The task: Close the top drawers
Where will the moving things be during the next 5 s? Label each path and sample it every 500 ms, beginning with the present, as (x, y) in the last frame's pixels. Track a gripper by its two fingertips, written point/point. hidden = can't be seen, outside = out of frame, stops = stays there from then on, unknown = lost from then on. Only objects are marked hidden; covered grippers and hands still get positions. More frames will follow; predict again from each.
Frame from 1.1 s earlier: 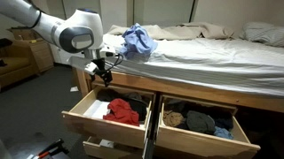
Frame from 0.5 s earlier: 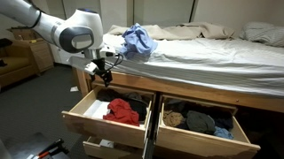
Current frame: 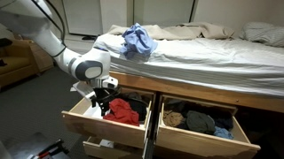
wooden drawer with red and black clothes: (111, 118) (111, 118) (111, 118) (111, 118) (111, 118) (112, 117) (121, 109) (123, 107) (124, 106) (124, 105) (125, 104)
gripper: (104, 115)/(95, 107) (104, 121)/(97, 113) (107, 146)/(104, 135) (113, 143)/(112, 131) (115, 146)/(116, 134) (114, 136)/(113, 124) (111, 117)/(107, 109) (111, 117)/(107, 109) (115, 115)/(112, 106) (122, 110)/(118, 102) (124, 107)/(120, 100)

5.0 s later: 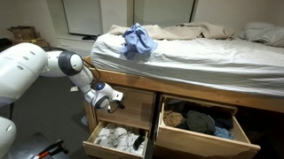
wooden drawer with brown, green and blue clothes: (202, 132) (202, 132) (202, 132) (202, 132) (202, 132) (202, 132) (202, 132) (202, 132) (201, 129) (201, 127) (200, 125)
gripper: (124, 107)/(120, 100) (140, 108)/(137, 101) (141, 112)/(139, 105) (147, 117)/(146, 110) (162, 140)/(166, 130) outside outside/(167, 155) (161, 150)/(166, 136) (154, 149)/(159, 137) (164, 150)/(170, 139) (163, 130)/(168, 120)

